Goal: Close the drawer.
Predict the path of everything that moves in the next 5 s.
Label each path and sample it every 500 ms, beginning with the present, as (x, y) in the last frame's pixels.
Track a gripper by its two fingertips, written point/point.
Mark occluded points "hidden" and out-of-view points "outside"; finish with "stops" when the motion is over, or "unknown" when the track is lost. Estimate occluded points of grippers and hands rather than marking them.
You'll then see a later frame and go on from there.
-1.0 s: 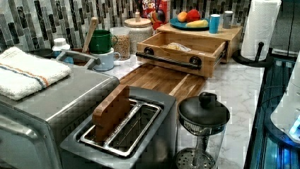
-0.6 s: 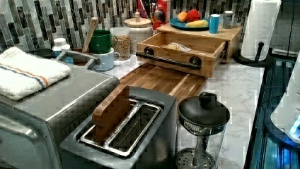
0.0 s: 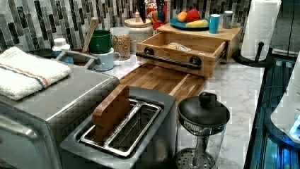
wooden drawer with black handle: (182, 53) (182, 53) (182, 53) (182, 53) (183, 52) (184, 51) (186, 49) (190, 45) (195, 41) (197, 40) (197, 40)
black robot gripper: (144, 23)/(160, 20) (140, 37)/(155, 33) (143, 54)/(146, 52) (145, 67)/(147, 66) (154, 68)/(156, 66) (163, 68)/(165, 67) (172, 69)/(173, 67) (176, 63)/(178, 62) (180, 58)/(182, 57) (182, 56)/(183, 55) (182, 56)/(183, 55)

